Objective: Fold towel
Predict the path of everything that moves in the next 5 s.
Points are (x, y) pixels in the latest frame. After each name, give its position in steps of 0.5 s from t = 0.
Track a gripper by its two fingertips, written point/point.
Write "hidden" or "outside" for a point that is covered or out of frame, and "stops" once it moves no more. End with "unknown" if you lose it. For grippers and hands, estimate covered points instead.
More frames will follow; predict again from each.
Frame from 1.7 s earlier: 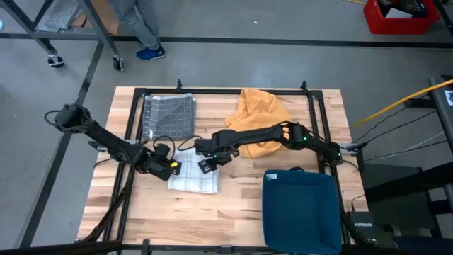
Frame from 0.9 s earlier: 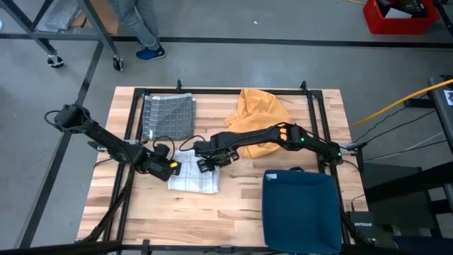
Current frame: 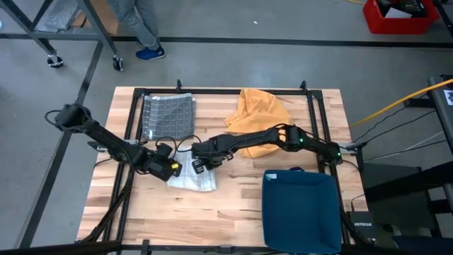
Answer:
white checked towel: (192, 169) (188, 156) (186, 155) (185, 158) (184, 160) (184, 162) (189, 166) (189, 166) (187, 163) (184, 155) (182, 145)
robot's left gripper: (176, 162)/(176, 163) (172, 151)/(172, 151) (167, 149)/(168, 149) (164, 150)/(170, 151) (161, 151)/(167, 154) (163, 156)/(170, 158) (173, 160)/(180, 162) (177, 162)/(177, 162) (178, 162)/(178, 162) (180, 155)/(180, 155) (179, 143)/(180, 144)
robot's right gripper: (209, 165)/(210, 165) (197, 150)/(198, 149) (196, 149)/(197, 148) (198, 158)/(203, 156) (200, 164)/(208, 161) (199, 169)/(208, 166) (199, 173)/(207, 170) (199, 173)/(206, 170) (200, 168)/(202, 167) (192, 157)/(192, 157) (189, 148)/(190, 147)

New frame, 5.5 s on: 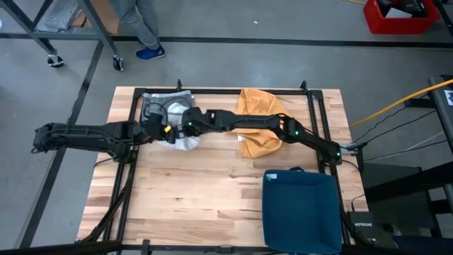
white checked towel: (178, 127) (173, 111) (170, 115) (170, 115) (170, 117) stops
robot's left gripper: (177, 130)/(177, 130) (170, 116)/(170, 116) (161, 115)/(161, 115) (152, 113)/(155, 114) (144, 112)/(150, 113) (161, 112)/(163, 112) (162, 117)/(162, 117) (152, 118)/(152, 118) (150, 118)/(150, 118) (158, 106)/(158, 106) (168, 114)/(168, 114)
robot's right gripper: (184, 130)/(184, 130) (177, 112)/(177, 112) (176, 116)/(176, 116) (176, 114)/(178, 114) (183, 116)/(189, 115) (170, 107)/(176, 107) (174, 117)/(177, 117) (190, 123)/(190, 123) (181, 117)/(182, 117) (161, 100)/(161, 100) (155, 99)/(155, 99)

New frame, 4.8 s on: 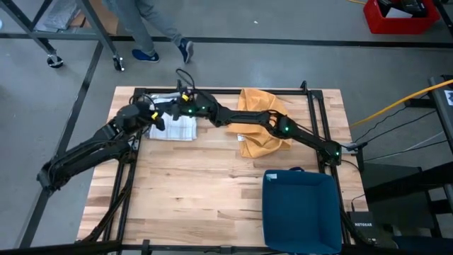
robot's left gripper: (165, 110)/(165, 110) (171, 118)/(171, 118) (171, 118)/(171, 118) (170, 120)/(170, 120) (169, 124)/(169, 124) (180, 124)/(180, 124) (198, 136)/(198, 136) (218, 136)/(218, 136) (227, 135)/(227, 135) (227, 135)/(227, 135) (223, 139)/(223, 139)
robot's right gripper: (155, 103)/(155, 103) (158, 89)/(157, 88) (184, 78)/(183, 77) (196, 88)/(196, 88) (230, 113)/(231, 112) (244, 131)/(244, 129) (255, 136)/(256, 135) (258, 136)/(259, 135) (258, 136)/(259, 135) (244, 133)/(245, 132) (239, 133)/(239, 132)

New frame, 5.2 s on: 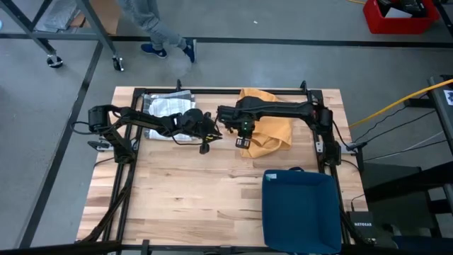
orange towel: (260, 123) (260, 123) (260, 123) (260, 123) (260, 123) (258, 121) (252, 120) (243, 120) (232, 122) (227, 119) (217, 109)
robot's left gripper: (223, 136)/(222, 138) (225, 128)/(225, 136) (230, 128)/(230, 135) (229, 126)/(229, 132) (228, 121)/(228, 121) (223, 99)/(223, 99) (219, 100)/(219, 101) (217, 81)/(217, 81) (217, 88)/(217, 88) (217, 87)/(217, 87) (201, 45)/(201, 45)
robot's right gripper: (245, 136)/(246, 133) (258, 134)/(260, 123) (259, 136)/(262, 126) (259, 136)/(262, 126) (258, 136)/(261, 126) (252, 136)/(255, 126) (255, 141)/(258, 131) (255, 128)/(260, 118) (230, 116)/(235, 106) (226, 115)/(232, 105) (232, 117)/(237, 107)

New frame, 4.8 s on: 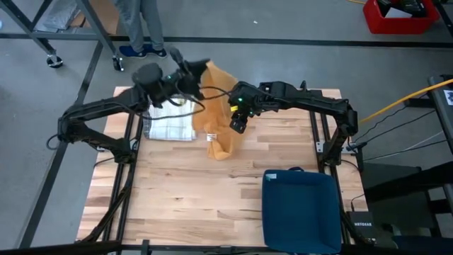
orange towel: (219, 112) (214, 105) (213, 112) (213, 120) (213, 121) (212, 121) stops
robot's left gripper: (209, 61)/(209, 61) (191, 31)/(191, 31) (199, 60)/(199, 60) (199, 84)/(199, 84) (200, 85)/(200, 85) (200, 86)/(200, 86) (202, 91)/(202, 91) (204, 95)/(204, 95) (205, 99)/(205, 99) (201, 103)/(201, 103) (201, 102)/(201, 102)
robot's right gripper: (232, 117)/(237, 108) (230, 117)/(235, 107) (216, 109)/(221, 98) (206, 88)/(214, 78) (201, 92)/(208, 84) (199, 92)/(210, 86) (204, 92)/(216, 86) (203, 97)/(214, 91) (203, 98)/(214, 92) (209, 95)/(221, 90) (204, 101)/(215, 94)

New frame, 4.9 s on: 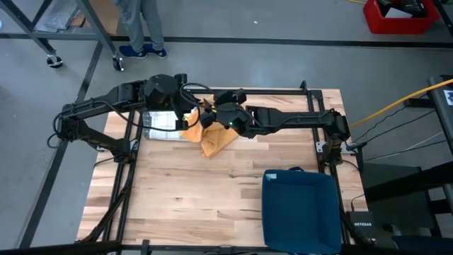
orange towel: (212, 125) (212, 125) (212, 125) (212, 125) (212, 125) (212, 125) (212, 125) (212, 125) (213, 124) (213, 124) (220, 118)
robot's left gripper: (202, 102)/(202, 102) (200, 103)/(200, 103) (201, 101)/(201, 101) (203, 105)/(203, 105) (201, 107)/(201, 107) (199, 109)/(199, 109) (199, 113)/(199, 113) (200, 113)/(200, 113) (201, 113)/(201, 113) (195, 95)/(196, 98) (194, 94)/(197, 103)
robot's right gripper: (204, 100)/(215, 93) (200, 110)/(210, 102) (198, 118)/(207, 110) (198, 112)/(209, 105) (204, 107)/(215, 101) (204, 109)/(215, 102) (199, 112)/(208, 103) (200, 110)/(206, 104) (199, 108)/(201, 107) (206, 100)/(206, 100) (217, 74)/(217, 74)

